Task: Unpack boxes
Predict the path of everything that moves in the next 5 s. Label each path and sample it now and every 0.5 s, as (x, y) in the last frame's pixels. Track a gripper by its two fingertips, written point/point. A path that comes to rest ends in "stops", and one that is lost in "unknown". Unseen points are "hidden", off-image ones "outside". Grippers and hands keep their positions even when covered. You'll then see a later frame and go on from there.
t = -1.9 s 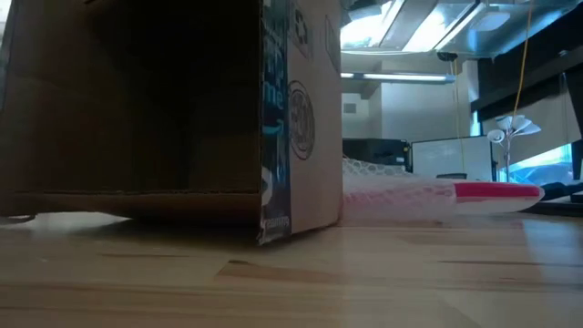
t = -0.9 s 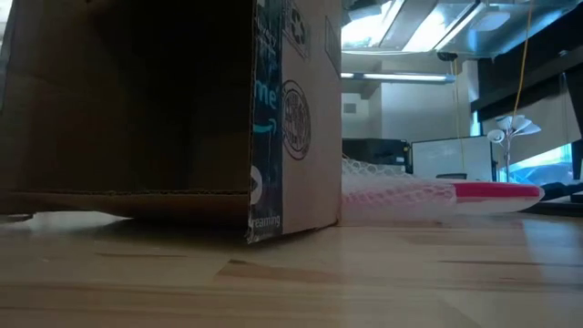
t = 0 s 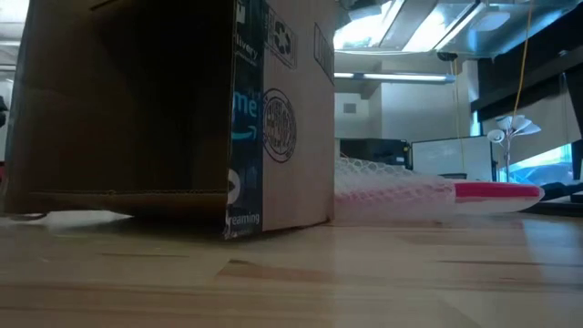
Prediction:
brown cardboard box: (178, 100) (180, 100) (182, 99) (182, 100) (181, 100) (181, 100) (181, 100) (163, 100) (154, 100) (148, 100) (142, 100)
right gripper: outside outside outside outside outside outside (343, 11)/(335, 4) (310, 17)/(305, 8) (299, 15)/(295, 7) (297, 10)/(292, 4) (294, 5)/(288, 1)

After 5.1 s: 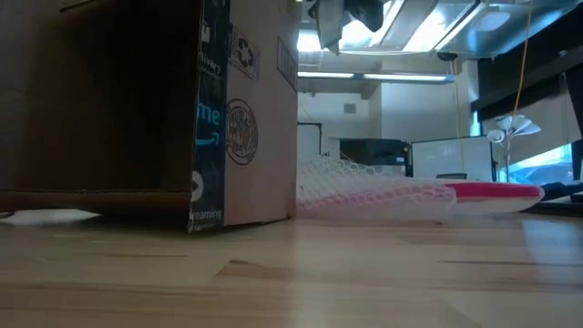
brown cardboard box: (141, 100) (150, 100) (169, 84) (195, 79) (214, 81) (200, 93) (200, 93) (191, 93) (158, 93) stops
clear bubble wrap: (355, 190) (355, 190) (352, 190) (351, 197) (352, 205) (352, 208) stops
right gripper: (293, 5)/(288, 0) (291, 34)/(285, 26) (288, 27)/(281, 18) (296, 19)/(288, 11) (309, 13)/(300, 6) (323, 9)/(315, 3) outside outside outside outside outside

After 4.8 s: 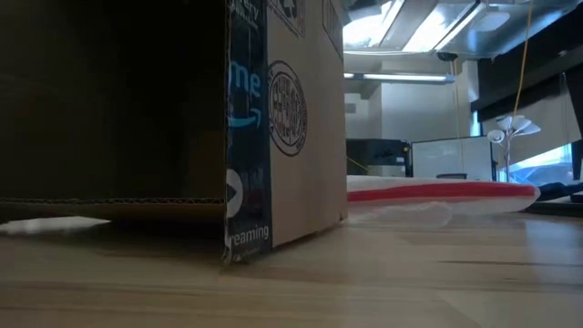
brown cardboard box: (155, 91) (155, 91) (185, 94) (216, 97) (244, 100) (244, 100) (245, 100) (241, 92) (240, 77) (280, 75) (255, 94)
white pouch with pink zipper: (393, 195) (393, 195) (395, 195) (397, 195) (399, 195) (399, 195) (399, 195) (399, 195) (401, 195) (440, 196) (450, 198)
clear bubble wrap: (353, 210) (353, 210) (357, 210) (360, 210) (363, 210) (363, 210) (363, 210) (363, 210) (368, 210) (428, 204) (455, 206)

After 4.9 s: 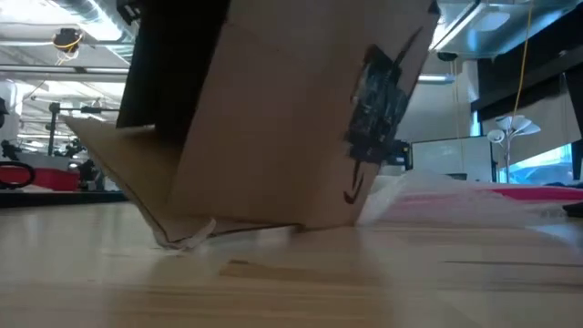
brown cardboard box: (269, 93) (199, 98) (202, 97) (205, 95) (208, 87) (214, 80) (221, 80) (213, 84) (200, 81) (185, 89) (179, 98)
white pouch with pink zipper: (451, 198) (445, 198) (444, 198) (443, 198) (443, 198) (443, 198) (443, 198) (442, 198) (455, 199) (472, 200) (474, 200)
clear bubble wrap: (458, 204) (442, 214) (441, 215) (440, 215) (439, 215) (439, 215) (439, 215) (439, 215) (457, 216) (479, 217) (481, 217)

